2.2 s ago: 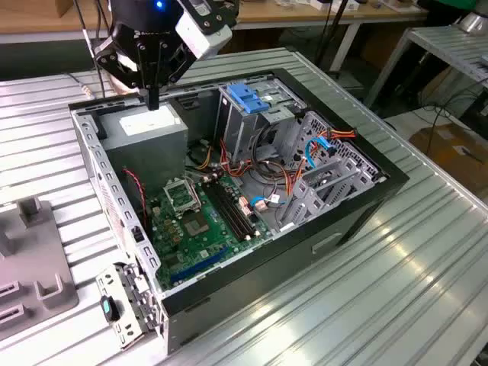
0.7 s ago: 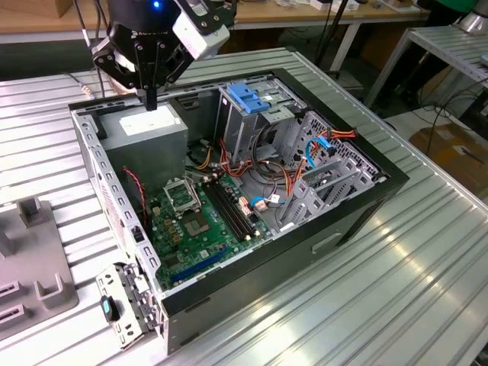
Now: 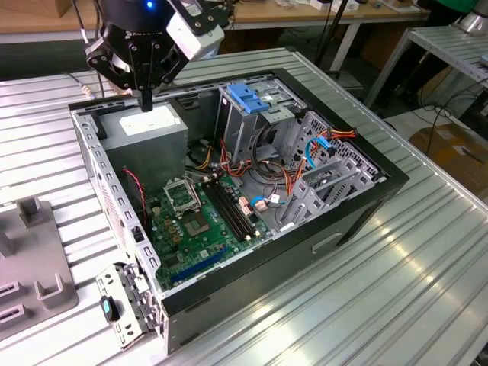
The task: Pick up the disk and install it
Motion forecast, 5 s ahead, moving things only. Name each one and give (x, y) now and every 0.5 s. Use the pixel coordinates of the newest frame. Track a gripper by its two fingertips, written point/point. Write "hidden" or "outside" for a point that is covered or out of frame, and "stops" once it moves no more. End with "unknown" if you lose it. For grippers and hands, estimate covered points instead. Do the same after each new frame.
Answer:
gripper: (150, 111)/(149, 111) (149, 111)/(148, 112) (148, 112)/(148, 112) (148, 112)/(148, 112) (146, 112)/(146, 112) (143, 113)/(143, 113) (143, 113)/(142, 113) (140, 113)/(139, 114) (135, 114)/(135, 115) stops

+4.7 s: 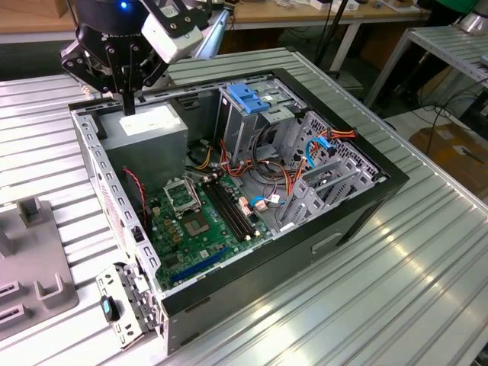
gripper: (133, 115)/(132, 115) (131, 115)/(131, 115) (130, 116)/(129, 116) (127, 116)/(127, 116) (124, 117)/(123, 117) (123, 117)/(122, 117) (121, 118)/(121, 118) (119, 118)/(118, 118) stops

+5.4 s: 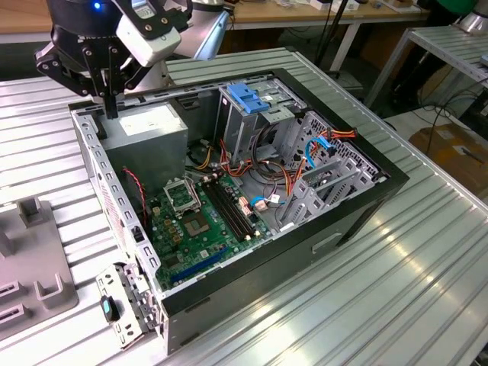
gripper: (116, 119)/(115, 119) (111, 120)/(111, 120) (106, 121)/(105, 121) (103, 121)/(103, 121) (103, 121)/(103, 121) (103, 121)/(102, 121) (100, 122)/(100, 122) (94, 123)/(94, 123) (86, 124)/(86, 125) (70, 128)/(69, 128) (53, 131)/(52, 131)

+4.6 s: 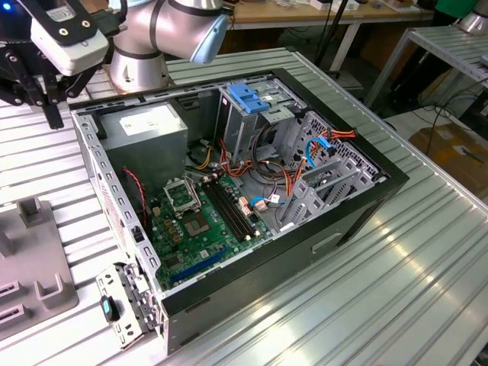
gripper: (66, 129)/(65, 129) (50, 132)/(50, 132) (40, 134)/(39, 134) (38, 134)/(37, 135) (36, 135)/(35, 135) (26, 137)/(25, 137) (12, 140)/(11, 141) (2, 143)/(1, 143) outside outside outside

